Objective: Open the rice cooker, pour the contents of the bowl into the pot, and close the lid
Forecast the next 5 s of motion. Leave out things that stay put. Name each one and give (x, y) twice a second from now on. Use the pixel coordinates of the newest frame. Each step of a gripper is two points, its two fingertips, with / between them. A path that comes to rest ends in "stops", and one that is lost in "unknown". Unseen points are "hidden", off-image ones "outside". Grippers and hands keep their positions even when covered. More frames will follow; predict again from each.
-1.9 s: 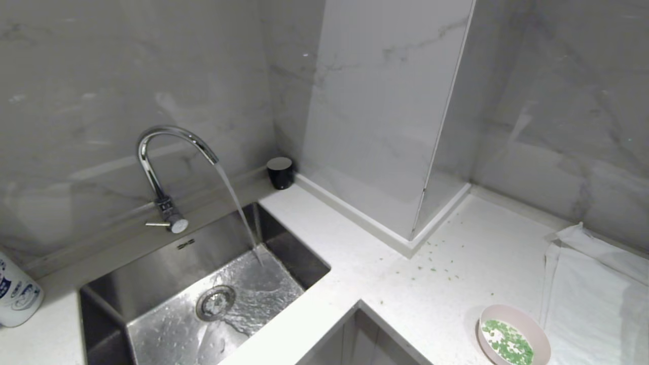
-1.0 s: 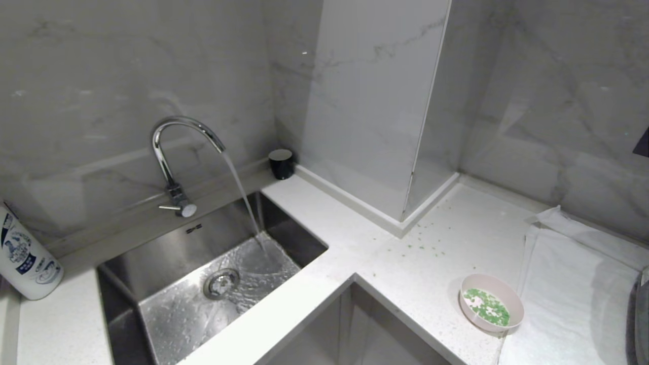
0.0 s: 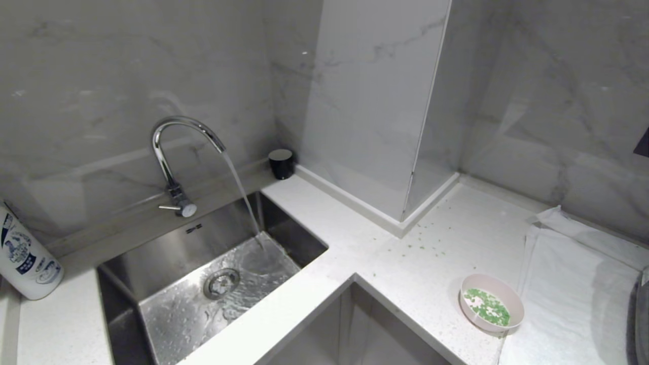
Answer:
pink bowl with chopped greens: (491, 304) (491, 304) (491, 304) (491, 304) (491, 304) (491, 305) (490, 306) (467, 293) (443, 279) (430, 269) (416, 261)
robot's right gripper: outside outside (542, 275)/(544, 276) (517, 303)/(518, 304) (502, 304)/(502, 304) (481, 300)/(481, 300) (461, 292)/(462, 292) (442, 280)/(443, 280) (422, 264)/(423, 264) (411, 255)/(412, 255) (399, 248)/(400, 248)

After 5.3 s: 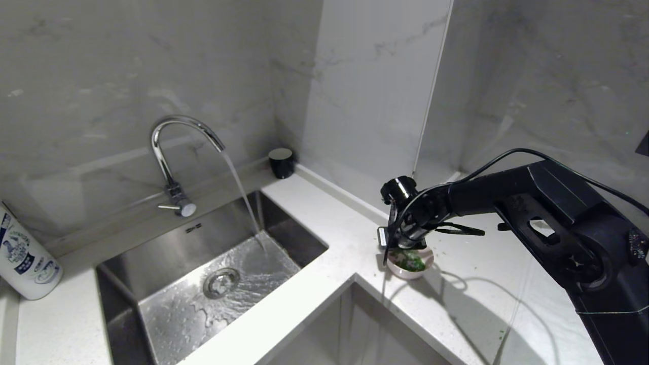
robot's left gripper: outside outside outside outside outside outside outside outside outside (49, 274)/(51, 275) (247, 188)/(249, 188)
robot's right gripper: (390, 246)/(391, 246) (382, 242)/(383, 242) (386, 232)/(387, 232) (419, 198)/(420, 199) (586, 176)/(587, 176) outside outside outside outside stops

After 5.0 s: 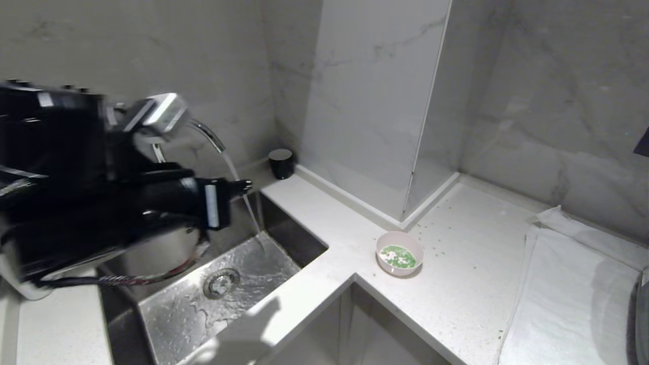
pink bowl with chopped greens: (400, 254) (400, 254) (400, 254) (400, 254) (400, 254) (400, 254) (400, 254) (398, 254) (395, 253) (383, 248) (379, 248)
robot's left gripper: (247, 188)/(249, 188) (346, 192)/(348, 192) (369, 226)/(370, 226) (375, 240)/(395, 245) (366, 242)/(398, 250) (363, 242)/(400, 251) (354, 237)/(391, 248) (345, 234)/(381, 246) (339, 232)/(375, 243) (327, 228)/(363, 238) (330, 231)/(367, 243)

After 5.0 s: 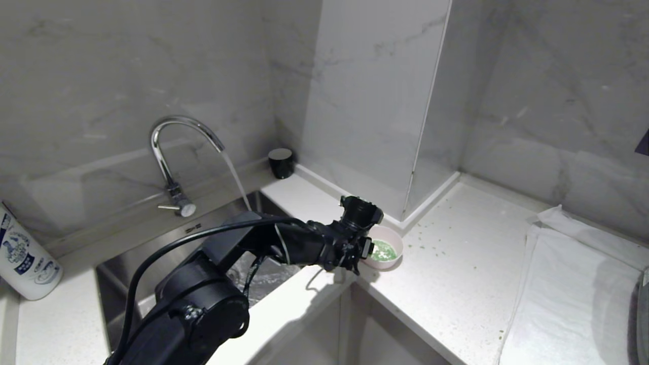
pink bowl with chopped greens: (379, 248) (378, 250) (382, 253) (378, 255) (378, 255) (358, 246) (345, 244) (305, 236) (269, 220) (254, 215) (246, 212)
robot's left gripper: (330, 231)/(367, 243) (338, 242)/(374, 256) (347, 244)/(367, 250) (356, 245)/(358, 246) (355, 246)/(357, 246) (337, 237)/(339, 237) (322, 240)/(324, 240) (280, 233)/(281, 233) (245, 220)/(246, 220) (229, 219)/(231, 218) (223, 214)/(224, 213)

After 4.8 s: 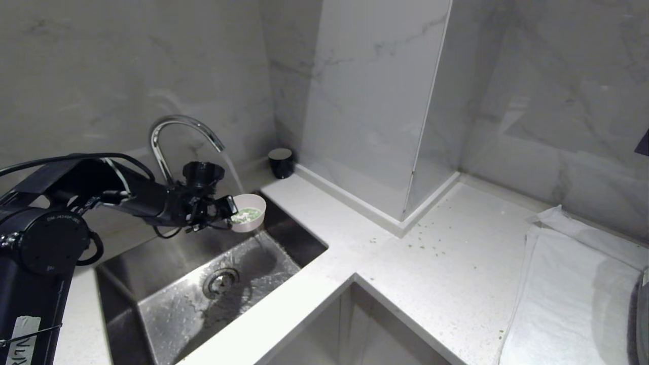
pink bowl with chopped greens: (246, 213) (245, 210) (241, 207) (240, 207) (239, 208) (239, 209) (240, 211) (247, 220) (264, 229) (288, 229) (316, 229)
robot's left gripper: (224, 215)/(225, 214) (222, 211)/(223, 210) (219, 209)/(220, 209) (216, 208)/(217, 207) (217, 210)/(218, 209) (217, 210)/(218, 210) (218, 212)/(219, 211) (222, 222)/(223, 221) (242, 230)/(243, 230) (264, 229)/(265, 228) (297, 223)/(298, 222)

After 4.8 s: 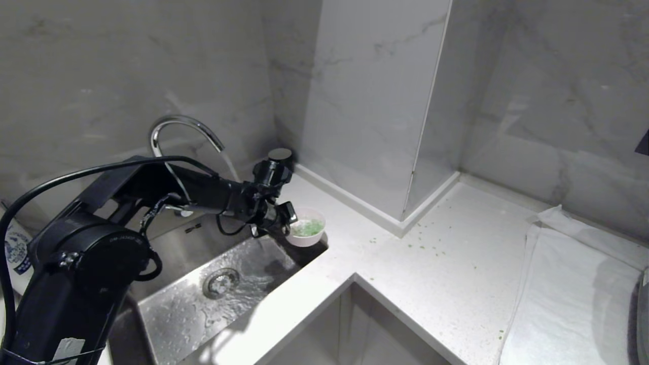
pink bowl with chopped greens: (304, 228) (334, 230) (351, 244) (361, 251) stops
robot's left gripper: (283, 225)/(284, 224) (314, 226)/(315, 226) (332, 239)/(333, 239) (338, 246)/(342, 245) (326, 247)/(350, 240) (299, 230)/(333, 218) (233, 232)/(270, 213) (178, 229)/(215, 206) (143, 226)/(179, 201) (146, 228)/(180, 203) (156, 216)/(171, 205)

